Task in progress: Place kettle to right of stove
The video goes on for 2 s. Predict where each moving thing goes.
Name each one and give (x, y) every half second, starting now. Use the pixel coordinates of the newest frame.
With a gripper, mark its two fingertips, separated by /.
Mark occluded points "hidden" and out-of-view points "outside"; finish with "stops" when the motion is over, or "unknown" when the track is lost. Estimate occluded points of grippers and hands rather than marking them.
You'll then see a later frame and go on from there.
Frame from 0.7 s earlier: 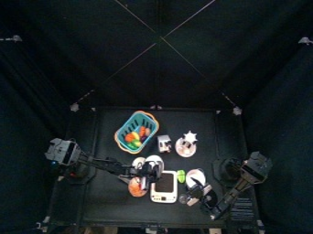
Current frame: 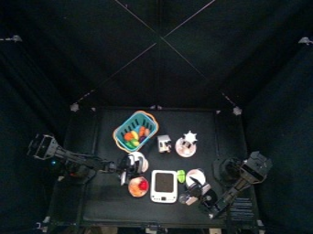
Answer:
white toy kettle: (136, 161) (123, 162) (118, 163) (125, 169) (129, 172)
left gripper: (138, 165)/(139, 162) (125, 165)/(125, 161) (121, 167)/(121, 163) (126, 170)/(127, 167) (130, 172)/(130, 169)

